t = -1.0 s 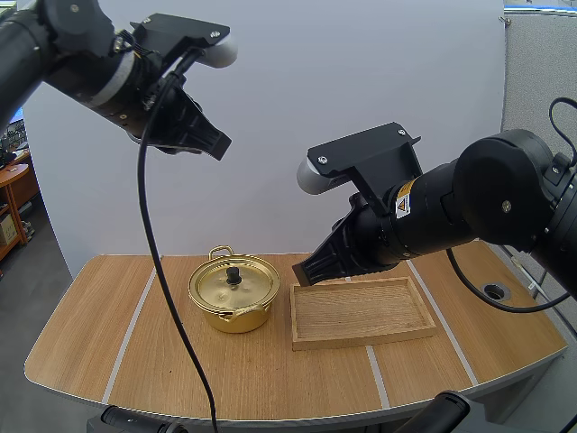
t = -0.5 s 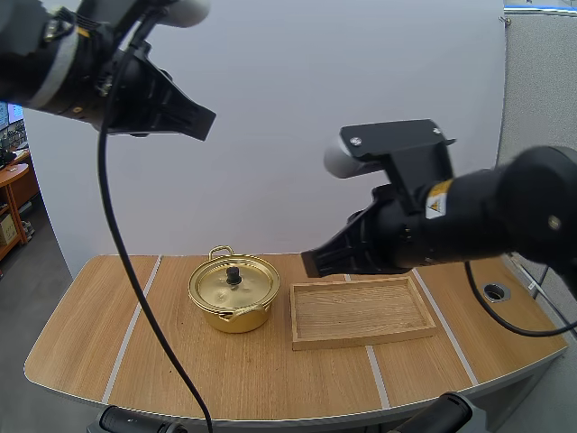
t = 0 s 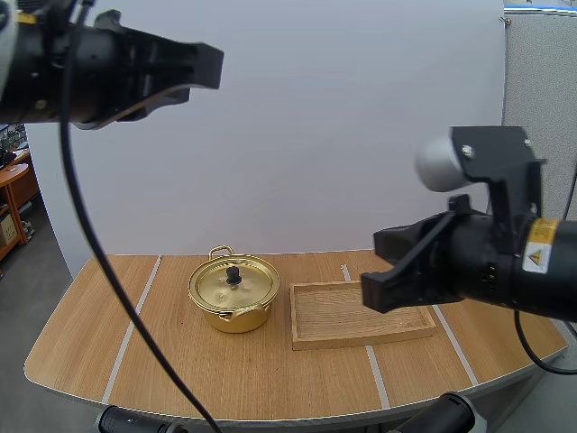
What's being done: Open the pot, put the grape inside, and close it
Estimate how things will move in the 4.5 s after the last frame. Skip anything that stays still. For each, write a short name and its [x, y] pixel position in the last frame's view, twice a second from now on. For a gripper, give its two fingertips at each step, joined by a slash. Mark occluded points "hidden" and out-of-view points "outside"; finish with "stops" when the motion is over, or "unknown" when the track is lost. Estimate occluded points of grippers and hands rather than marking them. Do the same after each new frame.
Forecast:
robot's left gripper: [190, 67]/[191, 67] [146, 37]/[146, 37] [122, 128]/[123, 128] [138, 174]/[138, 174] [143, 206]/[143, 206] [161, 251]/[161, 251] [174, 296]/[174, 296] [176, 304]/[176, 304] stops
robot's right gripper: [398, 239]/[398, 239] [438, 213]/[438, 213] [435, 166]/[435, 166] [423, 203]/[423, 203] [420, 226]/[420, 226] [405, 274]/[405, 274] [412, 317]/[412, 317] [414, 321]/[414, 321] stops

